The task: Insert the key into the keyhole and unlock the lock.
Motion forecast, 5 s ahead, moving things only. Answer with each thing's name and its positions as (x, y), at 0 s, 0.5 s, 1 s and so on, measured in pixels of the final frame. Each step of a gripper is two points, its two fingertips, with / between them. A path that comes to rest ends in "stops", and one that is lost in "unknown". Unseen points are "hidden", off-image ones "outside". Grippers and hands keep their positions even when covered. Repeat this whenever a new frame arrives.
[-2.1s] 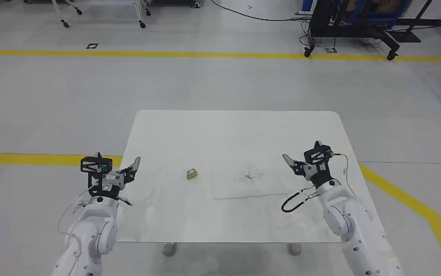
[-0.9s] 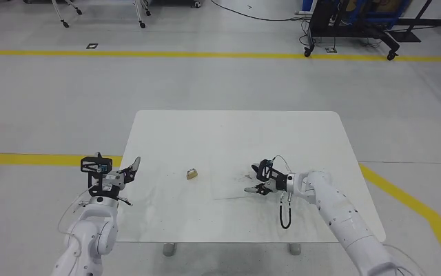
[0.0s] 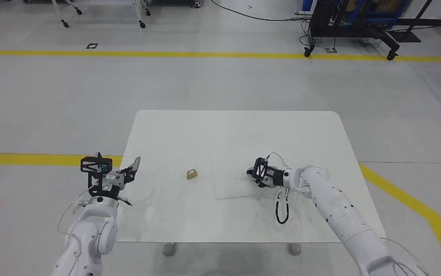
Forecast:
small silver key: (249, 175) (247, 162) (246, 158) (245, 156) (241, 153) (234, 155) (233, 157) (234, 155) (233, 157) (231, 156) (230, 154)
robot's left gripper: (101, 153)/(145, 159) (101, 153)/(145, 159) (101, 153)/(145, 159) (144, 144)/(175, 145) (161, 146)/(180, 143) (217, 159)/(207, 144) (228, 155)/(230, 152) (230, 156)/(233, 155) (233, 159)/(233, 159) (228, 153)/(229, 153) (225, 154)/(230, 152)
robot's right gripper: (247, 175)/(247, 175) (244, 165)/(245, 165) (245, 157)/(245, 157) (246, 149)/(246, 149) (244, 150)/(244, 149) (234, 147)/(234, 147) (236, 150)/(236, 150) (236, 148)/(236, 148) (235, 150)/(235, 150) stops

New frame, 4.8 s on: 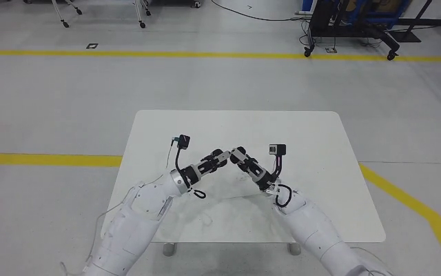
small silver key: (230, 155) (229, 154) (228, 154) (227, 152) (224, 158) (225, 171) (230, 178) (230, 173) (234, 170) (243, 164) (243, 164)
robot's left gripper: (226, 154)/(231, 153) (226, 154)/(230, 152) (229, 154)/(230, 154) (225, 149)/(225, 149) (221, 154)/(221, 154) (226, 172)/(226, 172) (231, 174)/(231, 174) (229, 170)/(229, 170) (217, 164)/(229, 173) (198, 152)/(213, 160) (190, 160)/(211, 186)
robot's right gripper: (233, 150)/(233, 150) (231, 151)/(231, 151) (230, 153)/(230, 153) (236, 154)/(228, 154) (232, 168)/(229, 162) (234, 180)/(230, 175) (229, 181)/(229, 181) (232, 178)/(232, 178) (234, 175)/(234, 175) (245, 169)/(245, 169) (245, 169)/(245, 169)

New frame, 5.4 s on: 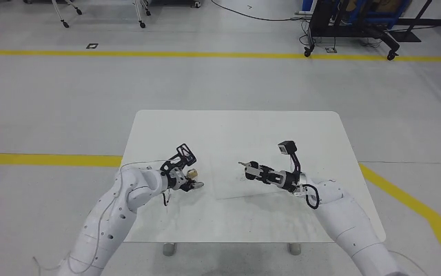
brass padlock: (192, 175) (192, 175) (194, 171) (197, 165) (201, 159) (214, 157) (215, 154) (221, 151) (226, 148) (227, 147) (228, 145)
small silver key: (243, 164) (243, 164) (243, 164) (238, 165) (237, 164) (231, 161) (236, 156) stops
robot's left gripper: (187, 162)/(205, 189) (193, 170)/(198, 177) (197, 169)/(197, 170) (192, 160)/(193, 160) (204, 151)/(204, 151) (218, 150)/(218, 150) (218, 146)/(218, 146) (230, 143)/(230, 143) (228, 141)/(228, 140) stops
robot's right gripper: (245, 169)/(245, 169) (245, 169)/(245, 169) (245, 169)/(245, 169) (242, 170)/(242, 170) (238, 168)/(238, 168) (232, 165)/(232, 165) (236, 160)/(236, 160) (241, 156)/(241, 156) (236, 159)/(236, 159) stops

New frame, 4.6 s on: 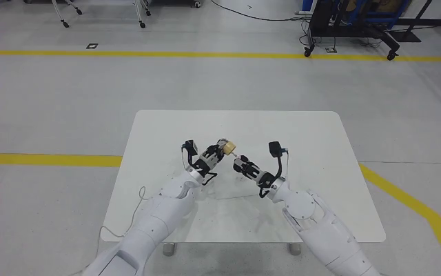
small silver key: (236, 155) (237, 154) (237, 152) (237, 152) (234, 148) (232, 146) (234, 148) (234, 149) (235, 148) (236, 150) (231, 152)
robot's right gripper: (234, 159)/(234, 159) (236, 157)/(236, 157) (236, 155)/(236, 155) (234, 155)/(234, 155) (232, 150)/(237, 154) (233, 148)/(243, 160) (239, 144)/(234, 158) (235, 147)/(235, 149) (236, 147)/(236, 148) (237, 148)/(237, 148) (233, 152)/(233, 153)

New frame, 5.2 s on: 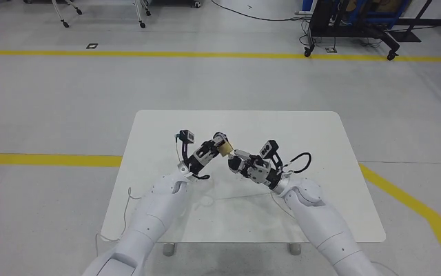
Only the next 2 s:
brass padlock: (224, 146) (230, 151) (235, 158) (239, 166) (243, 175)
small silver key: (229, 153) (232, 161) (236, 168) (240, 175) (245, 182)
robot's left gripper: (225, 134)/(225, 134) (233, 137)/(233, 137) (246, 165)/(247, 165) (235, 167)/(248, 164) (212, 137)/(241, 144)
robot's right gripper: (236, 149)/(229, 160) (284, 134)/(267, 149) (291, 133)/(273, 149) (291, 133)/(273, 149) (303, 125)/(286, 139)

